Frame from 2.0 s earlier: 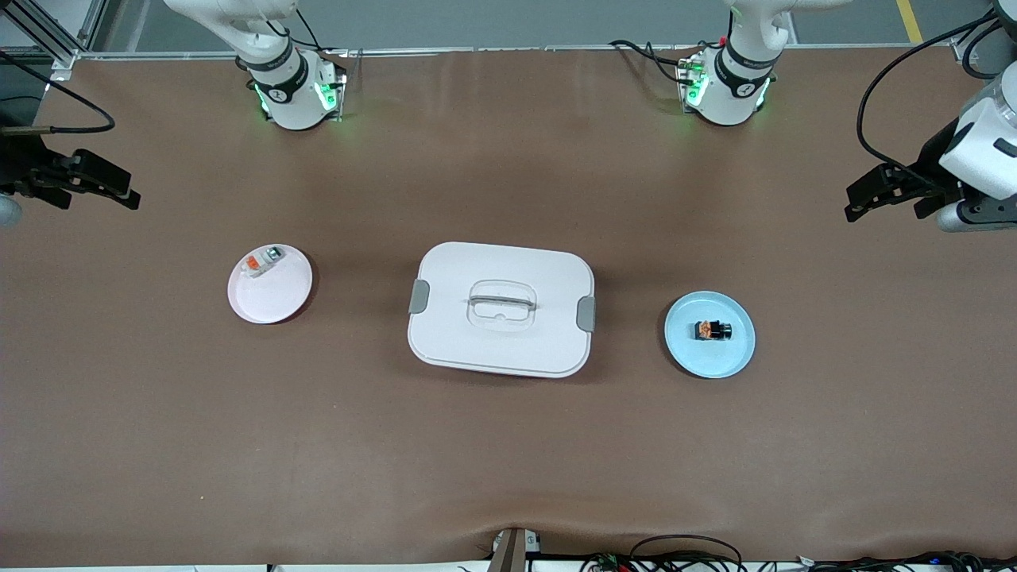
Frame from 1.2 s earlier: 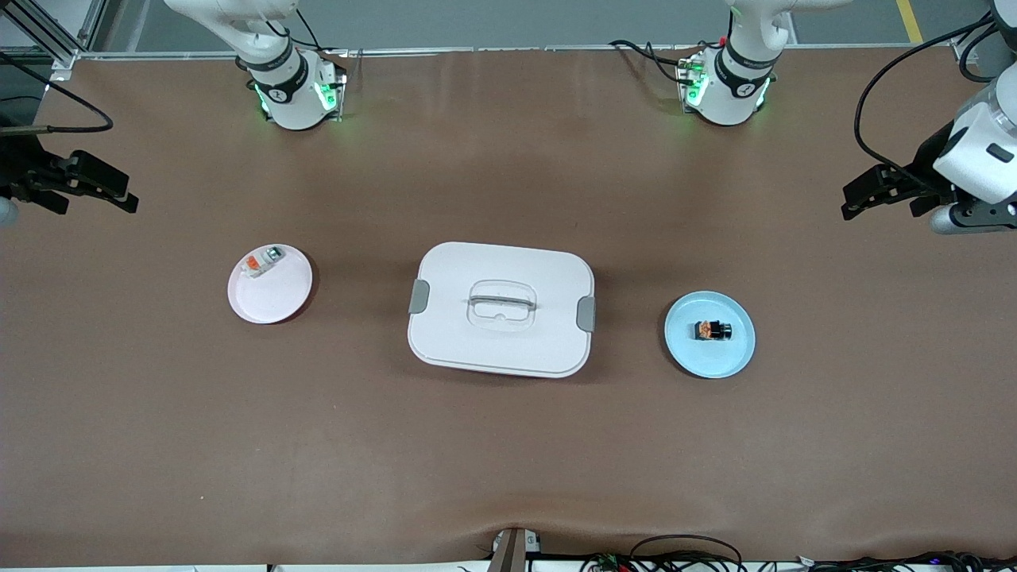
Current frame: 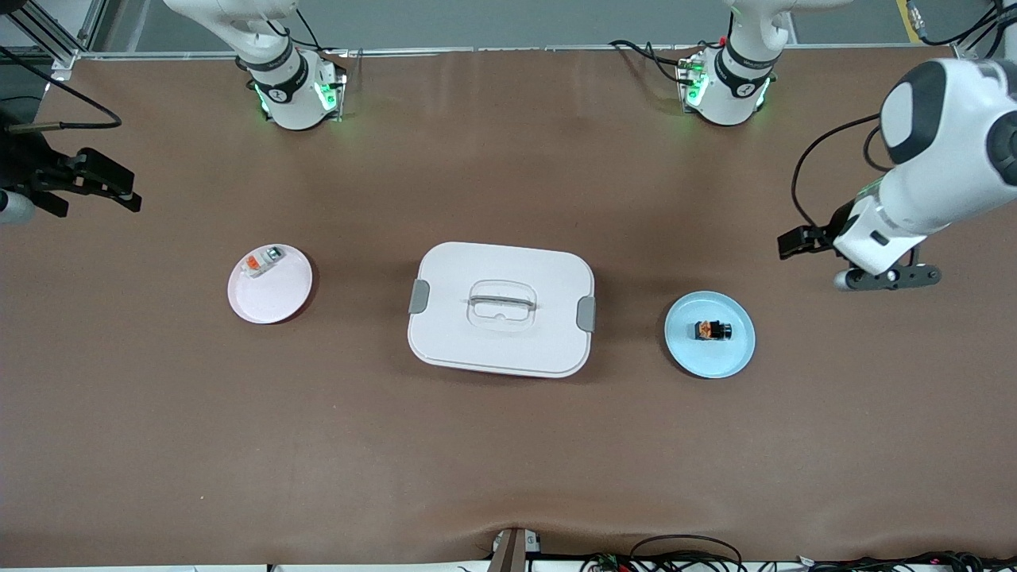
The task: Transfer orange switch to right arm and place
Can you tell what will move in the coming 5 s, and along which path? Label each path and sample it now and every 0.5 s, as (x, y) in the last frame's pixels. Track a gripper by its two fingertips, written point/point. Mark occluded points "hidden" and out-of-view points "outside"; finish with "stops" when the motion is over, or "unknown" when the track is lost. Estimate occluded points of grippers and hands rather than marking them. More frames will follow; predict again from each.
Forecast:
robot's left gripper: (782, 256)/(833, 253) (747, 287)/(795, 285) (719, 307)/(765, 308) (715, 316)/(760, 318) (702, 327)/(745, 327) (697, 329)/(739, 328) (697, 326)/(739, 325) (692, 328)/(734, 327) (692, 331)/(733, 330) (694, 336)/(725, 334) (697, 342)/(727, 337)

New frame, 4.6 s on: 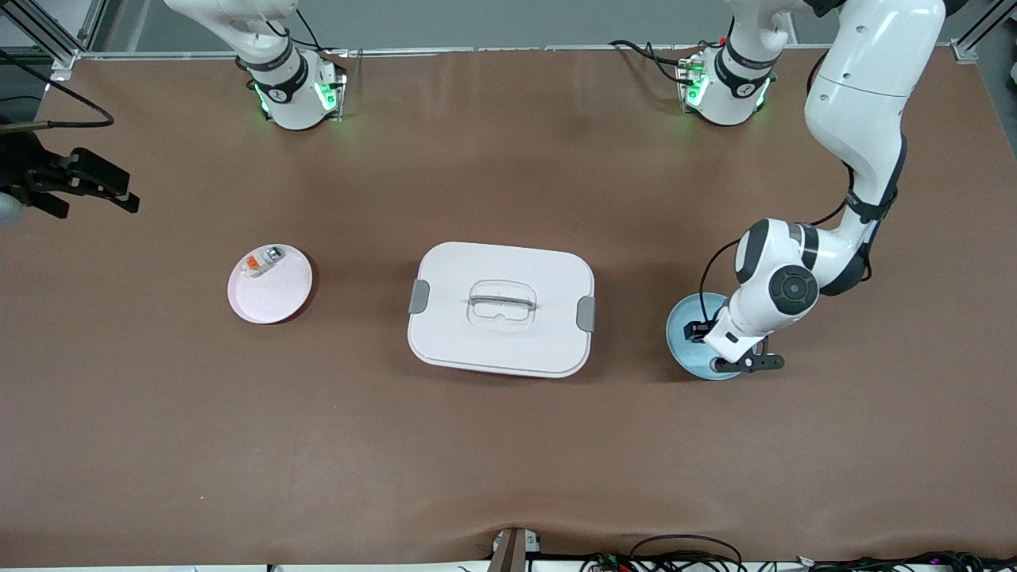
black and orange switch: (707, 334) (708, 323) (708, 313) (709, 292) (680, 259) (600, 221) (526, 190) (475, 176) (439, 164) stops
robot's left gripper: (695, 337)/(726, 335) (699, 343)/(729, 337) (704, 328)/(733, 312) (709, 301)/(732, 277) (670, 280)/(685, 250) (590, 241)/(599, 204) (504, 214)/(507, 177) (458, 203)/(460, 166) (431, 185)/(435, 148) stops
robot's right gripper: (69, 211)/(134, 206) (67, 211)/(132, 206) (66, 210)/(131, 205) (57, 209)/(124, 205) (54, 210)/(121, 204) (35, 204)/(99, 200) (72, 204)/(124, 197) (178, 219)/(203, 213) (274, 185)/(296, 171) (346, 153)/(373, 132) (393, 158)/(426, 136)

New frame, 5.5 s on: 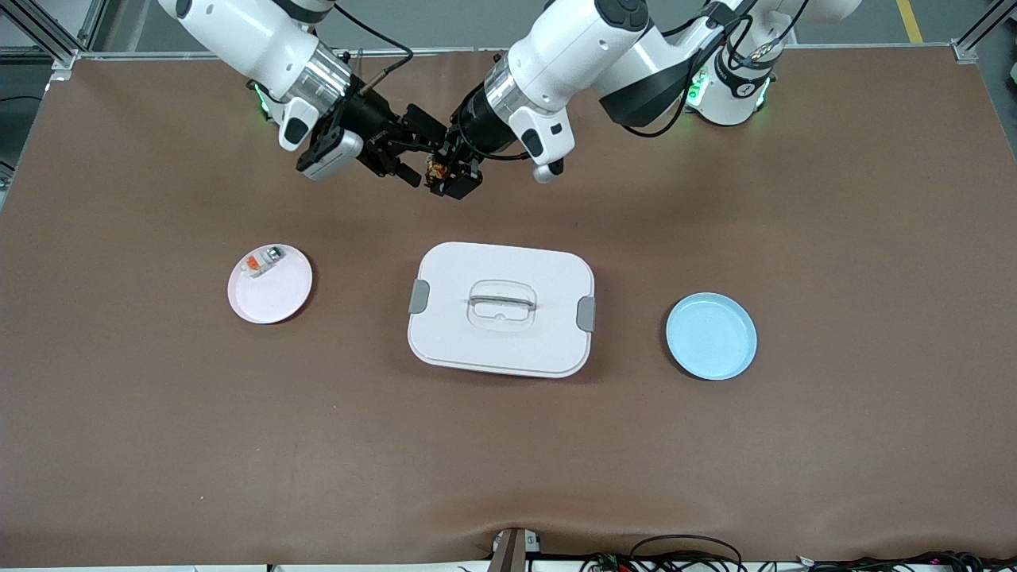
black and orange switch: (440, 167) (440, 167) (440, 168) (438, 173) (436, 177) (387, 210) (338, 240) (307, 256) (276, 272) (257, 283) (267, 285)
robot's left gripper: (434, 191)/(438, 154) (434, 191)/(438, 154) (434, 193)/(438, 157) (435, 195)/(439, 158) (436, 199)/(441, 151) (459, 213)/(463, 166) (523, 223)/(528, 180) (601, 249)/(616, 210) (687, 264)/(713, 236) (751, 271)/(793, 262) (797, 273)/(847, 270)
robot's right gripper: (420, 182)/(456, 165) (422, 185)/(456, 169) (441, 181)/(456, 174) (443, 182)/(457, 176) (440, 195)/(454, 189) (391, 219)/(408, 208) (325, 251)/(338, 237) (270, 271)/(280, 255) (245, 282)/(251, 267) (263, 292)/(269, 278) (282, 294)/(286, 280)

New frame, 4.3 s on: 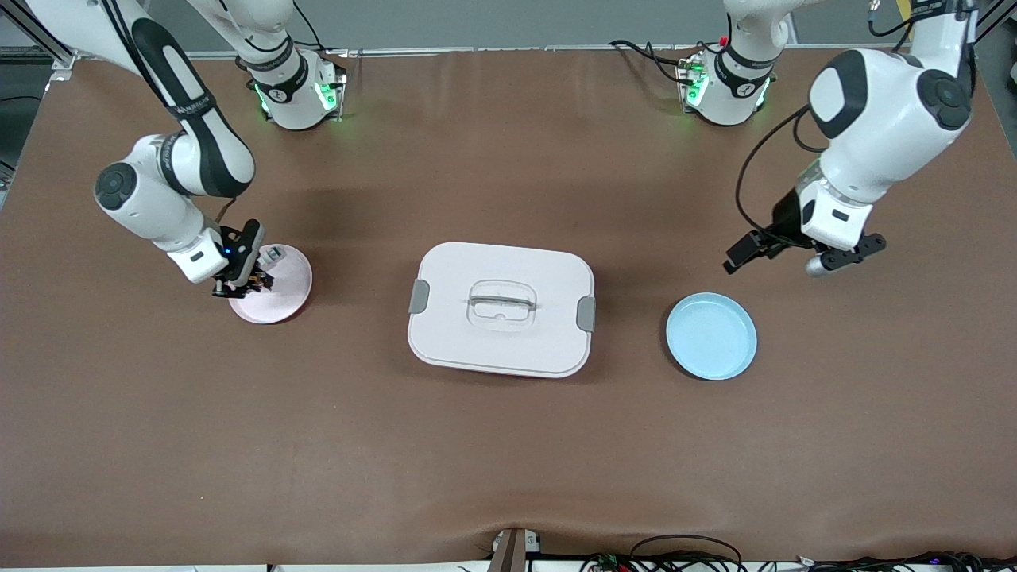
black and orange switch: (254, 283) (264, 284) (274, 285) stops
robot's left gripper: (727, 270)/(764, 255) (784, 275)/(832, 270) (827, 266)/(882, 264) (861, 251)/(921, 249) (880, 255)/(943, 252) (861, 255)/(923, 254) (860, 256)/(922, 255) (856, 255)/(918, 254) (857, 254)/(918, 253) (869, 244)/(933, 243) (884, 219)/(951, 218)
robot's right gripper: (254, 290)/(259, 276) (278, 293)/(283, 280) (282, 294)/(286, 280) (276, 295)/(280, 281) (268, 305)/(281, 270) (254, 296)/(269, 257) (217, 286)/(237, 248) (156, 264)/(186, 228) (117, 228)/(165, 208) (58, 191)/(121, 193) (20, 178)/(87, 194)

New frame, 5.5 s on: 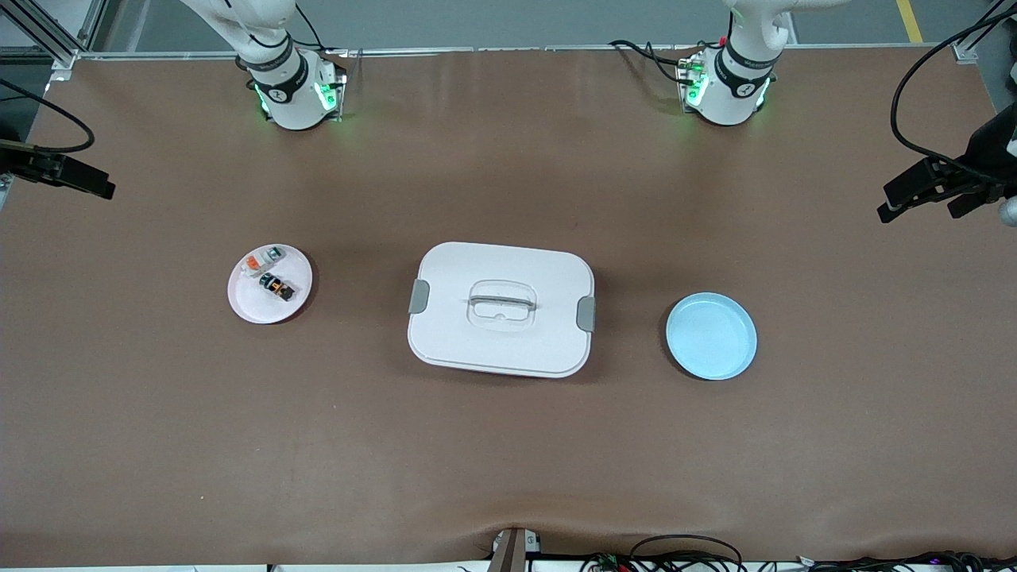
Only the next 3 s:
robot's right gripper: (42, 176)/(110, 191) (18, 172)/(85, 168) (31, 172)/(96, 169) (15, 210)/(86, 206) (12, 222)/(82, 222) (26, 229)/(96, 228) (38, 215)/(106, 213)

